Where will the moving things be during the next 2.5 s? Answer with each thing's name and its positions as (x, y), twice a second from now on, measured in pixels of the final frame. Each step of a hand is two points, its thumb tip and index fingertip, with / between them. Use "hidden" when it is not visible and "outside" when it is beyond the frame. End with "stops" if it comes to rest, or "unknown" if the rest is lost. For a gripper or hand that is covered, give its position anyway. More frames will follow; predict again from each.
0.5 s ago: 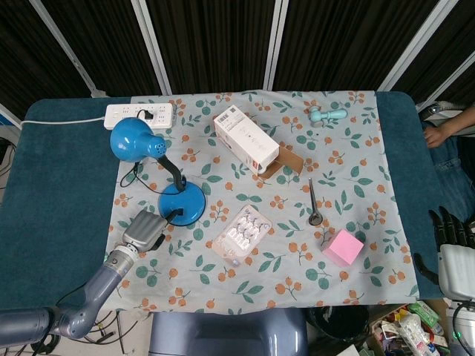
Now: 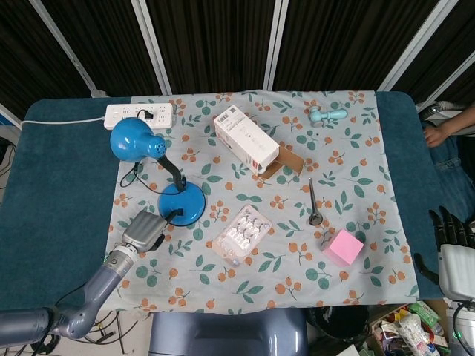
left robot hand: (163, 236)/(181, 212) (163, 236)/(181, 212) (163, 237)/(181, 212) (163, 237)/(181, 213) (162, 234)/(176, 207) (149, 230)/(165, 194)

